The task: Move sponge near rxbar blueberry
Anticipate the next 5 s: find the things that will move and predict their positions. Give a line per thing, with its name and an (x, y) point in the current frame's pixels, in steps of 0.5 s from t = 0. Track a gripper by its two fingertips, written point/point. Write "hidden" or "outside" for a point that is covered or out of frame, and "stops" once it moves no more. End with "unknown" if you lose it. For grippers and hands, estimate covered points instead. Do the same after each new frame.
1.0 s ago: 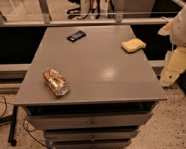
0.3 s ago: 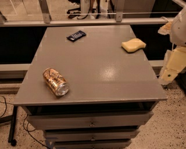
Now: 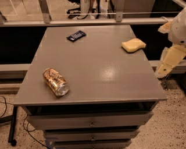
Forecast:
yellow sponge: (134, 46) (134, 46) (134, 46) (134, 46) (134, 46) (134, 45) (134, 44) (129, 40) (125, 35) (119, 34) (109, 34)
robot gripper with yellow fingers: (158, 76)/(159, 30) (148, 62)/(155, 26) (138, 51)/(150, 24) (134, 51)/(148, 27) (130, 52)/(146, 31) (130, 51)/(140, 36) (129, 50)/(136, 38) (126, 45)/(130, 34) (123, 40)/(128, 29) (117, 39)/(121, 28) (107, 39)/(111, 28)

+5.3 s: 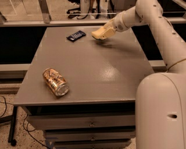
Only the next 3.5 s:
yellow sponge: (102, 33) (96, 34) (93, 35) (92, 34) (91, 32) (90, 36) (89, 38) (89, 38)
robot gripper with yellow fingers: (101, 39)/(104, 28) (95, 39)/(98, 28) (92, 40)/(94, 29) (90, 39)/(93, 28) (89, 38)/(94, 25) (88, 39)/(97, 20) (99, 36)/(110, 16) (109, 33)/(122, 13)

